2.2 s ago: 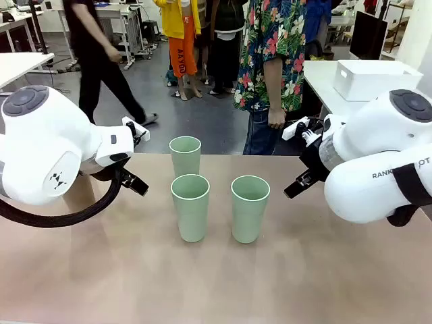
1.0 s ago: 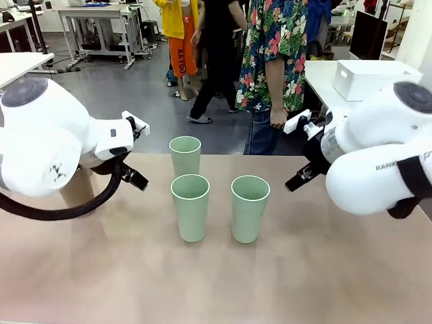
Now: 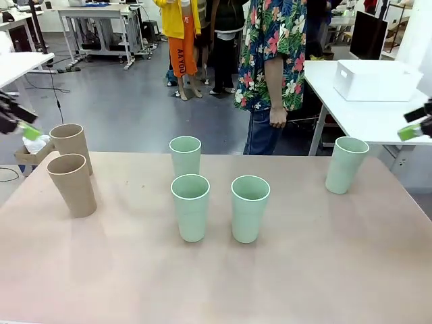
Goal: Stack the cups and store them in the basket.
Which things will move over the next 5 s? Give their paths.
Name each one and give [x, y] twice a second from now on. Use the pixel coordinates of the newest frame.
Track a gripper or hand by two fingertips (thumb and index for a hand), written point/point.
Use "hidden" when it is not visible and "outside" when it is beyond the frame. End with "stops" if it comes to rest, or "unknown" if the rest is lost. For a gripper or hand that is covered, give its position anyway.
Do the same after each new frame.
hand on the left: outside outside outside outside outside outside [257, 123]/[251, 124] [220, 131]/[215, 134] [184, 140]/[180, 143] [180, 141]/[175, 144] [175, 142]/[171, 145]
hand on the right: [271, 124]/[275, 128] [271, 124]/[275, 128] [270, 124]/[274, 128] [270, 124]/[274, 128] [269, 125]/[273, 128] outside outside outside [265, 132]/[267, 136] [264, 137]/[266, 140] [263, 142]/[265, 145]
robot's left gripper: [37, 138]/[36, 121] outside outside stops
robot's right gripper: [404, 121]/[398, 136] [426, 129]/[425, 144] outside outside stops

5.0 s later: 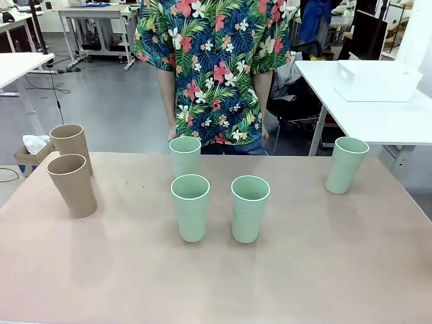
hand on the left: [175, 142]/[171, 145] [176, 142]/[172, 146] [180, 141]/[176, 144] [184, 141]/[180, 144] stops
robot's left gripper: outside outside outside outside [21, 125]/[23, 110] [19, 138]/[24, 122] [16, 136]/[21, 121] [32, 141]/[37, 127] [36, 149]/[43, 136] [47, 151]/[52, 138] [54, 154]/[59, 141]
robot's right gripper: outside outside outside [430, 126]/outside [395, 114]/[398, 124] [391, 138]/[398, 149] [392, 138]/[399, 149] [376, 156]/[387, 167] [365, 160]/[375, 173] [359, 158]/[368, 171] [354, 160]/[363, 173]

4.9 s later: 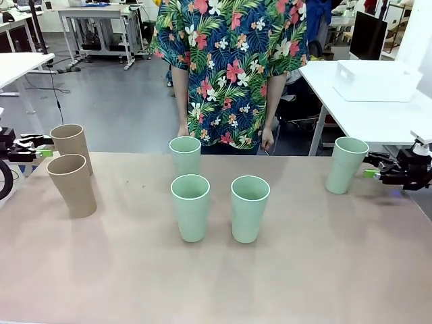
robot's left gripper: [53, 153]/[58, 141] [57, 157]/[63, 144] [58, 161]/[66, 149] [63, 161]/[71, 148] [67, 161]/[75, 148] [71, 161]/[79, 148] [75, 161]/[83, 149] [77, 161]/[85, 148] [77, 161]/[84, 148] [77, 159]/[84, 147] [82, 160]/[88, 148]
robot's right gripper: [355, 160]/[364, 172] [354, 160]/[363, 173] [352, 162]/[361, 175] [351, 161]/[359, 173] [344, 161]/[351, 173] [343, 161]/[350, 173] [341, 162]/[349, 174] [340, 162]/[347, 174] [340, 162]/[347, 174] [336, 162]/[341, 174] [332, 161]/[335, 172]

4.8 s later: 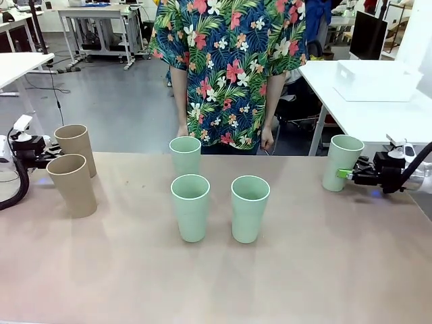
brown plastic cup: [76, 152] [76, 152] [77, 152] [77, 152] [78, 151] [78, 151] [78, 151] [67, 131] [61, 92] [50, 85] [47, 88]
green plastic cup: [342, 163] [341, 163] [341, 162] [340, 162] [340, 161] [340, 161] [340, 161] [346, 140] [352, 113] [360, 116] [367, 122]
robot's left gripper: [79, 160]/[86, 147] [83, 160]/[89, 148] [86, 160]/[92, 148] [84, 159]/[90, 147] [89, 156]/[92, 148] [86, 158]/[91, 147] [86, 158]/[91, 147] [76, 136]/[80, 125] [70, 97]/[74, 87] [53, 80]/[58, 70] [64, 102]/[72, 91]
robot's right gripper: [333, 161]/[336, 172] [331, 161]/[335, 172] [329, 160]/[333, 171] [329, 159]/[333, 170] [326, 159]/[328, 165] [328, 158]/[331, 167] [328, 158]/[331, 167] [334, 135]/[337, 145] [338, 109]/[341, 121] [345, 108]/[347, 120] [346, 122]/[350, 136]

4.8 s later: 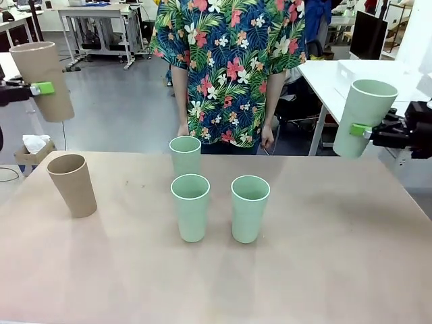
brown plastic cup: [43, 81] [52, 99] [61, 118] [70, 136] [71, 138] stops
green plastic cup: [365, 118] [371, 129] [377, 140] [383, 151] [374, 152] [369, 154] stops
hand on the left: [186, 141]/[182, 144] [186, 141]/[182, 144] [186, 141]/[182, 144] [186, 141]/[182, 144] [187, 141]/[183, 144] [187, 141]/[183, 144] [188, 142]/[184, 145] [188, 143]/[184, 146] [168, 140]/[160, 138] [133, 140]/[117, 134] [102, 158]/[71, 162]
hand on the right: [262, 146]/[266, 148] [262, 146]/[266, 148] [262, 146]/[266, 148] [262, 146]/[266, 148] [262, 146]/[266, 148] [263, 146]/[267, 148] [264, 148]/[268, 150] [265, 150]/[269, 152] [264, 141]/[267, 144] [257, 135]/[269, 144] [238, 160]/[281, 182]
robot's left gripper: [56, 90]/[62, 80] [72, 123]/[83, 110] [75, 140]/[86, 125] [81, 148]/[91, 132] [83, 149]/[93, 134] stops
robot's right gripper: [346, 115]/[349, 128] [353, 130]/[359, 146] [357, 144]/[364, 163] [360, 145]/[367, 164] [351, 147]/[359, 166] [344, 149]/[352, 169] stops

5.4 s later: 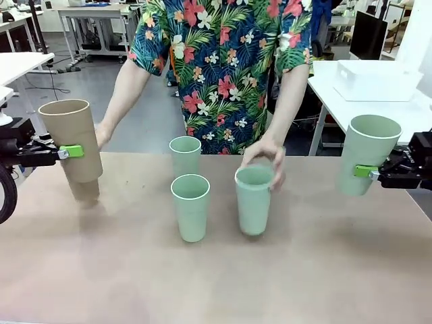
brown plastic cup: [78, 169] [51, 41] [48, 47] [58, 103] [63, 119] stops
green plastic cup: [254, 199] [338, 41] [387, 82] [379, 122] [376, 132] stops
green plastic cup: [191, 207] [191, 207] [191, 207] [191, 207] [191, 207] [193, 205] [258, 122] [356, 19] [393, 54] [390, 91] [385, 109]
green plastic cup: [186, 163] [186, 163] [186, 163] [186, 163] [186, 163] [185, 159] [150, 99] [92, 21] [53, 40] [52, 75] [55, 97]
hand on the left: [92, 151]/[64, 147] [67, 14]/[28, 4] [69, 15]/[18, 12] [81, 69]/[26, 59] [109, 72]/[84, 71] [173, 120]/[145, 128] outside outside outside [74, 47]/[11, 37] [81, 69]/[16, 62]
hand on the right: [240, 170]/[273, 187] outside [361, 45]/[426, 32] [350, 90]/[421, 87] [311, 108]/[385, 85] [220, 153]/[251, 164] outside outside outside [366, 56]/[430, 50] [358, 78]/[429, 84]

